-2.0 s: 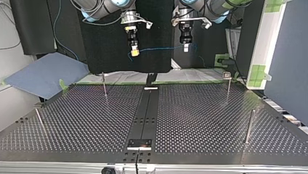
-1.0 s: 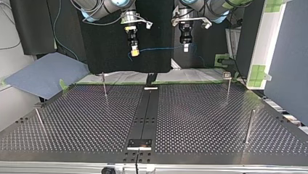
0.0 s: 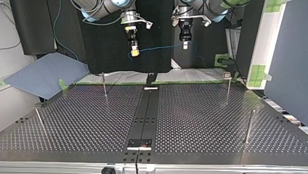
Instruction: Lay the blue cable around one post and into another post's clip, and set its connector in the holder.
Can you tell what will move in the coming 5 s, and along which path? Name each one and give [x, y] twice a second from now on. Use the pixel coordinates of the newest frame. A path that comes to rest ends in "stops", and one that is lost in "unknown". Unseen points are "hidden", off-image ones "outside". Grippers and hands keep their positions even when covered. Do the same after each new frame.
blue cable with connector: [168, 47] [170, 46] [171, 47] [172, 49] [174, 56] [178, 65] [184, 73] [191, 76] [200, 81] [211, 89] [221, 101]
robot's left gripper: [185, 48] [185, 48] [186, 48] [197, 49] [199, 60] [208, 69] [220, 78] [237, 87] [262, 96] [269, 111] [280, 126]
robot's right gripper: [135, 53] [141, 52] [140, 51] [139, 54] [140, 63] [140, 73] [135, 81] [141, 83] [158, 81] [164, 90] [169, 99]

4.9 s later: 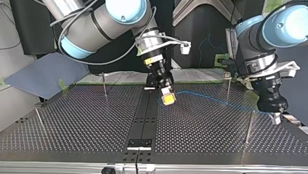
blue cable with connector: [219, 99] [228, 108] [228, 109] [228, 111] [227, 116] [223, 118] [219, 119] [216, 118] [215, 118] [213, 117] [208, 117]
robot's left gripper: [277, 122] [293, 137] [303, 133] [294, 133] [285, 136] [278, 136] [267, 131] [255, 123] [251, 119] [255, 115] [248, 114]
robot's right gripper: [168, 97] [174, 102] [171, 105] [171, 109] [172, 114] [166, 117] [163, 115] [158, 110] [158, 109] [156, 108] [141, 108]

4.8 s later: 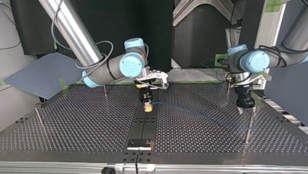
blue cable with connector: [212, 116] [203, 119] [198, 117] [196, 111] [194, 104] [193, 99] [192, 94] [192, 89] [189, 91] [186, 94] [186, 94]
robot's right gripper: [148, 105] [127, 112] [117, 107] [116, 93] [116, 77] [113, 68] [108, 57] [103, 44] [95, 43] [82, 60] [79, 65]

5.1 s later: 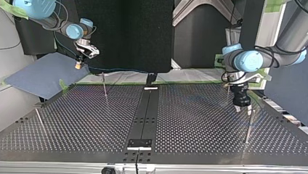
blue cable with connector: [186, 94] [188, 94] [189, 94] [191, 93] [193, 93] [195, 94] [195, 94] [196, 94] [196, 94] [194, 94] [193, 93]
robot's left gripper: [243, 112] [242, 112] [241, 109] [229, 106] [225, 111] [228, 105] [220, 92] [218, 82] [216, 75] [212, 62] [217, 66]
robot's right gripper: [80, 66] [85, 68] [89, 68] [94, 69] [99, 68] [103, 68] [104, 67] [105, 67] [105, 67] [104, 68] [97, 69]

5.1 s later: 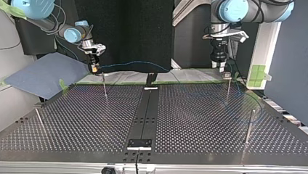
robot's left gripper: [217, 68] [223, 77] [232, 85] [227, 93] [230, 101] [228, 108] [228, 114] [239, 122] [250, 130] [257, 136] [245, 138]

